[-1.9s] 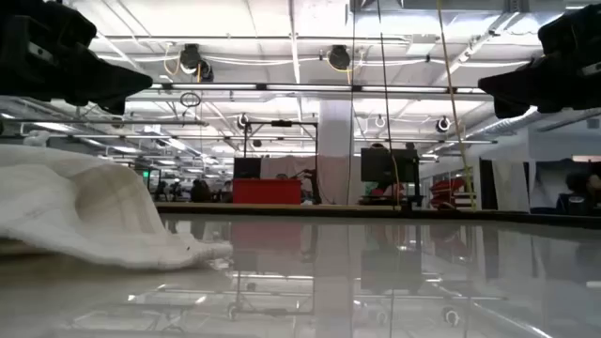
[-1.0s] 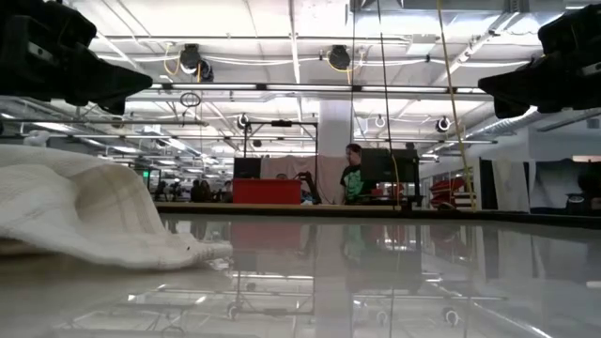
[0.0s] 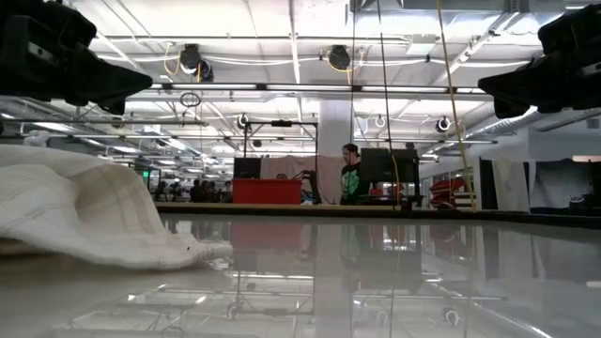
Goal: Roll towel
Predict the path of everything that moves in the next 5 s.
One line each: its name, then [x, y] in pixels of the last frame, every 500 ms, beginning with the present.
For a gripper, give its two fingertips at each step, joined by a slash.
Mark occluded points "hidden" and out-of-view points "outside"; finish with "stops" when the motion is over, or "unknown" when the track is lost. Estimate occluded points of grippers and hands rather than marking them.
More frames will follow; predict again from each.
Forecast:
robot's right gripper: [477, 85]/[477, 85] [477, 85]/[477, 85] [477, 85]/[477, 85] [477, 85]/[477, 85] [477, 85]/[477, 85] [477, 81]/[477, 81] [478, 70]/[478, 70] [483, 7]/[483, 7] outside outside outside

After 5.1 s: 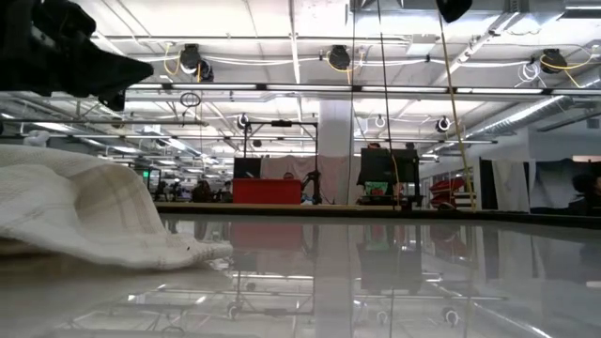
cream plaid towel: [80, 208] [80, 208] [80, 208] [80, 208] [80, 208] [80, 208] [83, 209] [104, 206] [154, 198] [193, 194] [212, 196]
robot's left gripper: [147, 62]/[146, 60] outside outside outside [93, 45]/[89, 41] outside outside [35, 53]/[30, 49] [74, 89]/[69, 87] [44, 134]/[5, 124] outside
robot's right gripper: outside outside [384, 42]/[384, 42] [353, 67]/[353, 68] [237, 101]/[240, 111] [88, 185]/[126, 185] [140, 238]/[159, 234] [171, 246]/[172, 246] [307, 192]/[307, 192] [382, 149]/[382, 149] [395, 152]/[395, 152]

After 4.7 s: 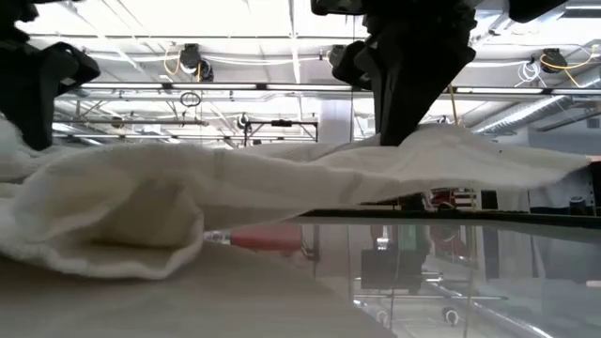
cream plaid towel: [207, 193] [216, 198] [225, 202] [235, 207] [226, 192] [217, 181] [208, 177] [200, 174] [203, 173] [219, 172] [234, 175]
robot's left gripper: [37, 137]/outside [51, 93]/[49, 93] [106, 8]/[104, 7] outside outside outside outside outside outside outside outside
robot's right gripper: [388, 148]/[388, 148] [418, 156]/[417, 156] [430, 105]/[419, 107] [195, 86]/[209, 96] [185, 194]/[191, 190] [235, 113]/[240, 111] [215, 15]/[238, 45] [192, 115]/[232, 122] [197, 94]/[199, 94] outside outside

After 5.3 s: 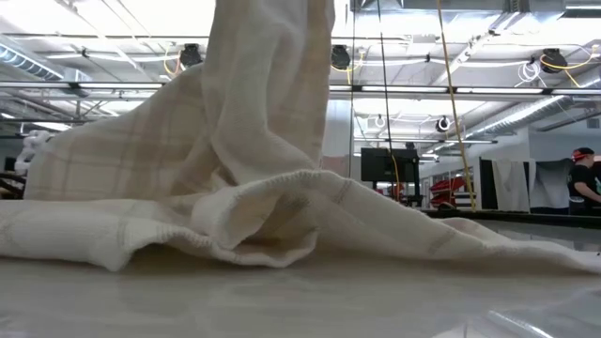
cream plaid towel: [239, 177] [255, 177] [244, 186] [245, 185] [248, 183] [258, 178] [338, 197] [355, 195] [356, 196] [347, 198] [310, 200]
robot's right gripper: outside outside outside outside outside outside outside outside outside outside [341, 10]/[348, 20]

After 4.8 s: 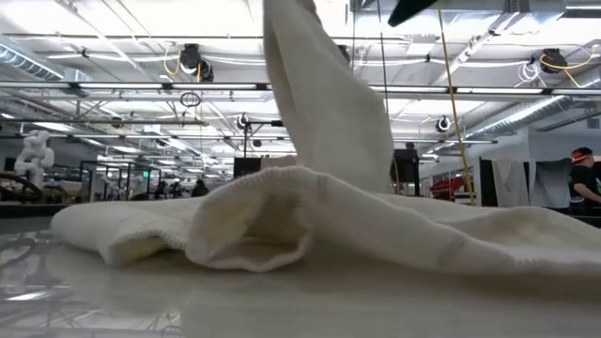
cream plaid towel: [331, 201] [280, 199] [273, 201] [266, 204] [257, 204] [252, 203] [253, 202] [254, 202] [254, 201] [316, 188] [336, 154]
robot's right gripper: [389, 25]/[389, 26] outside/[315, 2] [321, 131]/[325, 128] [253, 66]/[257, 80] [226, 41]/[227, 59] [356, 170]/[347, 159] [324, 221]/[321, 206] [311, 232]/[310, 221] [311, 223]/[311, 223] [338, 76]/[338, 76] outside

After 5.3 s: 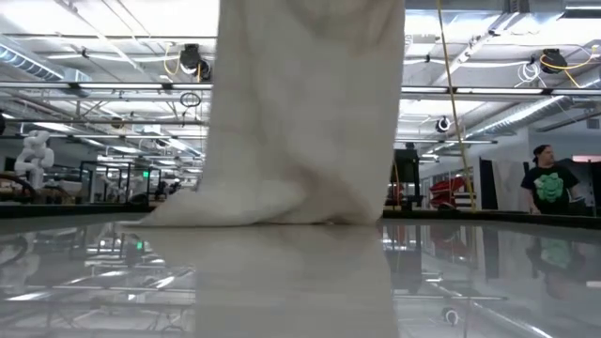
cream plaid towel: [298, 117] [304, 117] [307, 136] [304, 150] [275, 147] [259, 150] [251, 158] [247, 162] stops
robot's left gripper: outside outside [230, 10]/[230, 10] outside outside outside outside outside [254, 15]/[254, 15] [254, 14]/[254, 14] [239, 33]/[239, 33]
robot's right gripper: outside outside [419, 27]/[419, 27] [389, 37]/[389, 37] [402, 30]/[403, 36] [360, 36]/[371, 48] [285, 25]/[303, 35] [277, 23]/[297, 35] [268, 79]/[287, 85] [247, 114]/[263, 112] [290, 77]/[290, 77]

